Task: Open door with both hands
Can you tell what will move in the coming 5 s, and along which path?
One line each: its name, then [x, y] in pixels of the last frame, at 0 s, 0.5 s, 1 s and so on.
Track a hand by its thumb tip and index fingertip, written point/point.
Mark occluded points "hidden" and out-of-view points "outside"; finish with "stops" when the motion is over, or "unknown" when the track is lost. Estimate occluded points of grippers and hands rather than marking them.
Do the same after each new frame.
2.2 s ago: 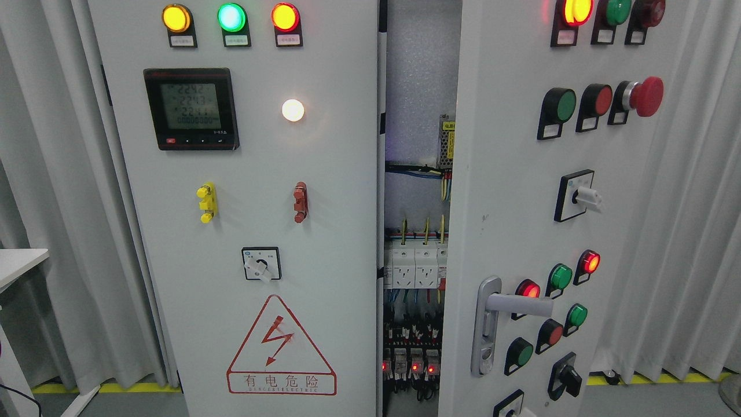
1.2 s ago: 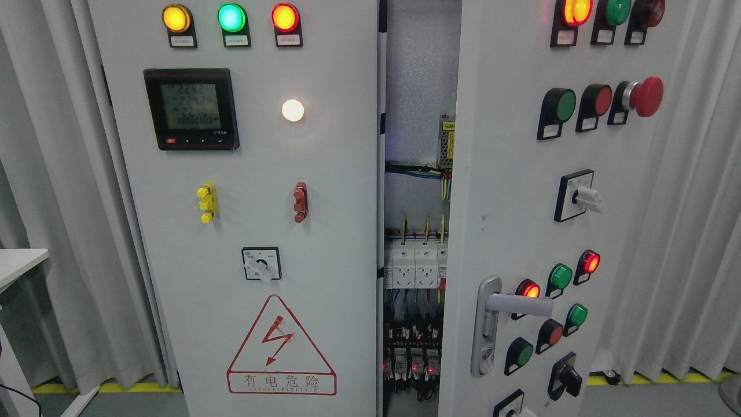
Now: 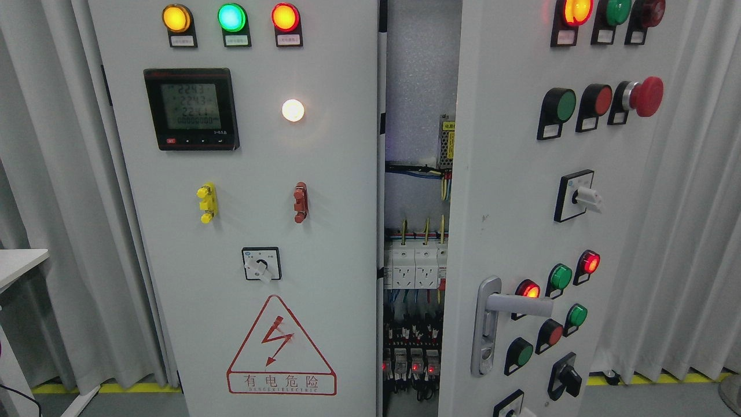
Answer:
grey cabinet door with handle and buttons: [546, 206] [546, 206] [546, 206] [546, 206] [546, 206] [546, 206] [546, 206] [551, 206] [572, 207] [607, 207] [643, 208]
left robot hand: outside outside [176, 338]/[271, 353] [206, 278]/[300, 295] [243, 202]/[336, 221] [287, 136]/[378, 158] [352, 102]/[437, 130] [406, 82]/[483, 115] [458, 95]/[534, 133] [511, 108]/[597, 155] [565, 120]/[659, 176]

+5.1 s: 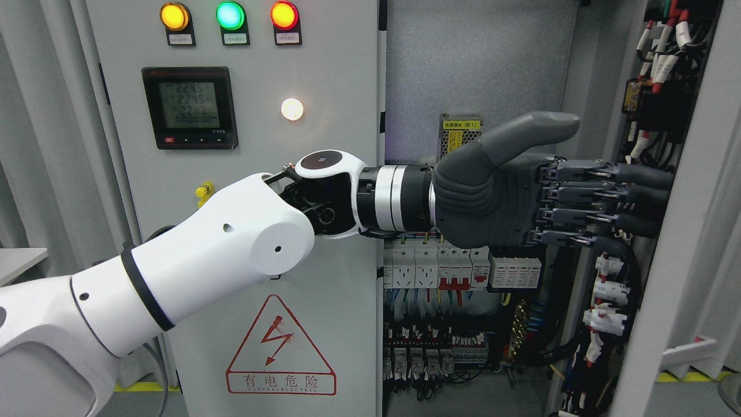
grey cabinet door with handle and buttons: [651, 209] [669, 213] [680, 217] stops
left robot hand: [577, 123]/[673, 181] [645, 143]/[721, 204] [724, 168]/[740, 224] [740, 177]/[740, 232] [740, 174]/[740, 227] [740, 177]/[740, 231] [697, 194]/[719, 242] [581, 239]/[644, 270] [497, 295]/[550, 313] outside outside

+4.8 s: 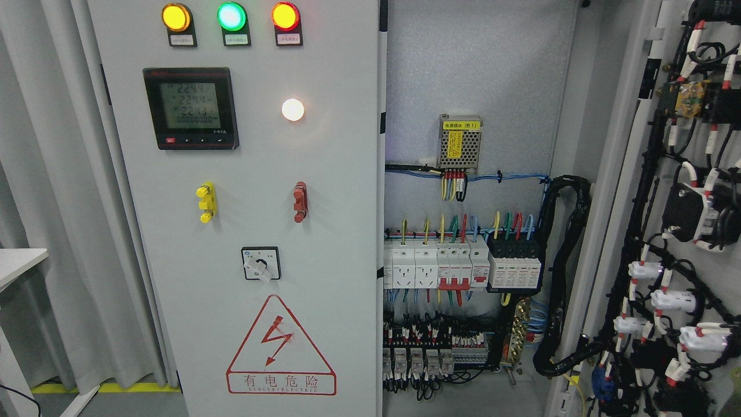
right robot hand: outside outside outside outside outside [476, 401]/[449, 326] [474, 319]/[452, 260] [456, 266]/[434, 222] [436, 238]/[414, 206] [425, 212]/[402, 191] [414, 203]/[387, 187]

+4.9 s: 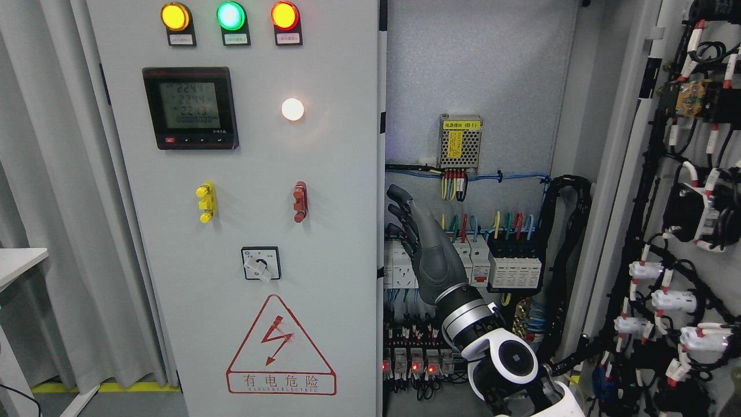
grey cabinet door with meter and warning sign: [256, 202] [256, 202] [256, 202] [256, 202] [256, 202] [255, 202] [252, 202] [252, 202] [250, 202] [212, 202] [173, 203]
right robot hand: [416, 204]/[390, 188] [410, 200]/[377, 186] [412, 197]/[372, 185] [416, 195]/[371, 184] [422, 194]/[372, 183] [424, 195]/[371, 185] [424, 195]/[369, 185] [424, 195]/[369, 185] [424, 193]/[369, 184] [421, 202]/[366, 191] [418, 211]/[362, 199]

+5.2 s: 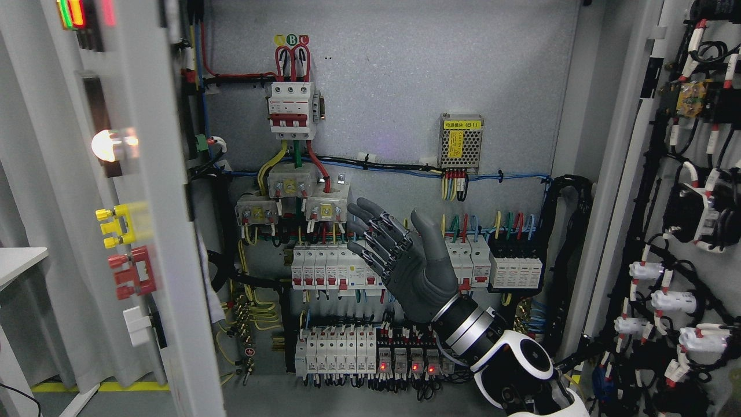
grey cabinet door with meter and warning sign: [157, 204] [114, 206] [79, 209] [80, 209] [78, 209] [78, 209] [66, 218] [61, 221] stops
right robot hand: [417, 214]/[360, 202] [384, 236]/[322, 223] [348, 262]/[278, 251] [297, 313]/[214, 303] [243, 361]/[152, 357] [201, 391]/[103, 394] [176, 401]/[80, 405] [158, 404]/[67, 412] [152, 408]/[63, 414] [147, 413]/[59, 415] [141, 416]/[56, 416]

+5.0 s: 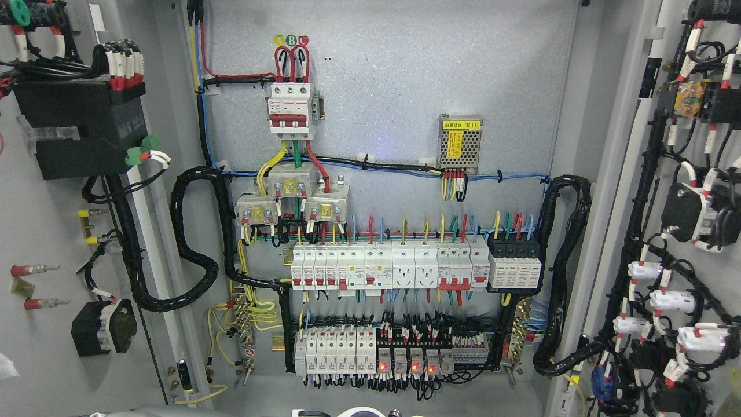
right robot hand: [141, 416]/[56, 416] [143, 416]/[57, 416] [148, 416]/[62, 416] [172, 413]/[81, 414] [210, 411]/[125, 406] [289, 416]/[240, 383] outside outside outside outside outside

